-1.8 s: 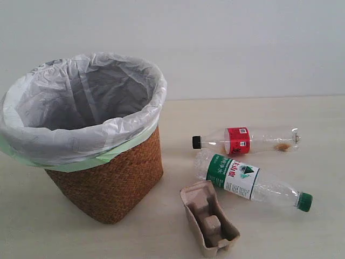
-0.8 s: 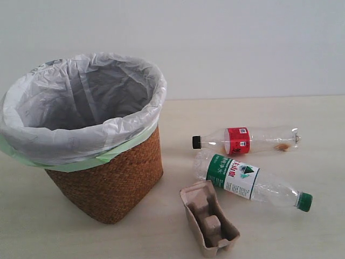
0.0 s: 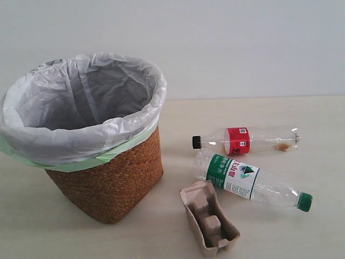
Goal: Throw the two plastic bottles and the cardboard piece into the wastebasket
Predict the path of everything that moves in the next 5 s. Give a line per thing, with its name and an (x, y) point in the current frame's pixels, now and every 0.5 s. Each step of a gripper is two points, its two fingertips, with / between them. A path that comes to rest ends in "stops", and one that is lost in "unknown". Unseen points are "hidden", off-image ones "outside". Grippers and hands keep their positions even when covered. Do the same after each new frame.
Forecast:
cardboard egg carton piece: (209, 218) (209, 218) (209, 218) (209, 218) (209, 218) (209, 218) (209, 218) (209, 218) (217, 223) hidden hidden
robot's right gripper: outside outside (301, 148)/(302, 148) (238, 190)/(265, 186) (207, 210)/(242, 197) (191, 220)/(225, 206) (186, 219)/(220, 205) (191, 242)/(224, 227) (205, 244)/(221, 237) (245, 211)/(265, 205) outside

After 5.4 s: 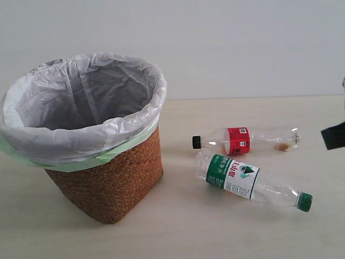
cardboard egg carton piece: hidden hidden (327, 82) (329, 88) (332, 94) (334, 108) (272, 84) hidden hidden hidden hidden
robot's right gripper: outside (320, 107)/outside (309, 102)/(334, 95) (326, 88)/outside (315, 110)/(337, 105) (291, 141)/(310, 139) (272, 117)/(289, 118) (164, 29)/(196, 29) (239, 90)/(268, 82) (245, 157)/(268, 145) (238, 172)/(258, 157)

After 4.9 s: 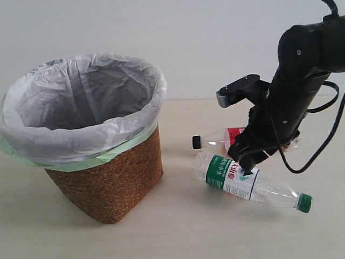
green-label plastic bottle: (249, 182) (251, 181) (253, 185) (251, 190) (249, 189) (261, 179) (296, 158) (318, 136) (253, 116) (65, 124) hidden
robot's right gripper: (243, 166)/(264, 152) (234, 185)/(251, 167) (238, 191)/(254, 172) (240, 206)/(260, 183) (239, 202)/(258, 184) (228, 172)/(251, 158) (258, 163)/(288, 150) (327, 148)/outside (190, 65)/(221, 64) (181, 23)/(224, 13) (249, 76)/(282, 53)

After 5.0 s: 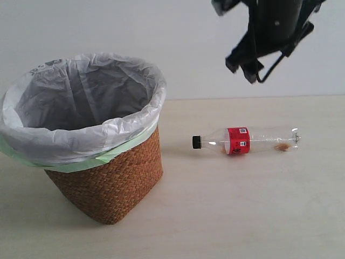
red-label plastic bottle: (249, 140) (249, 140) (249, 140) (248, 148) (247, 142) (263, 130) (308, 135) (281, 106) (121, 102) (94, 105) (94, 105)
robot's right gripper: (249, 76)/(282, 53) (251, 135)/(265, 108) (240, 153)/(249, 128) (235, 161)/(244, 136) (231, 149)/(244, 132) (234, 111)/(260, 101) (276, 128)/(309, 121) (327, 103)/outside outside (186, 11)/(191, 10) (187, 47)/(189, 46)

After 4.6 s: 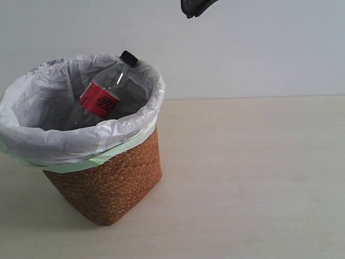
robot's right gripper: (191, 12)/(192, 12) (194, 64)/(195, 64) (243, 152)/(244, 151) (300, 183)/(301, 182) (300, 183)/(302, 183) outside outside outside outside outside outside

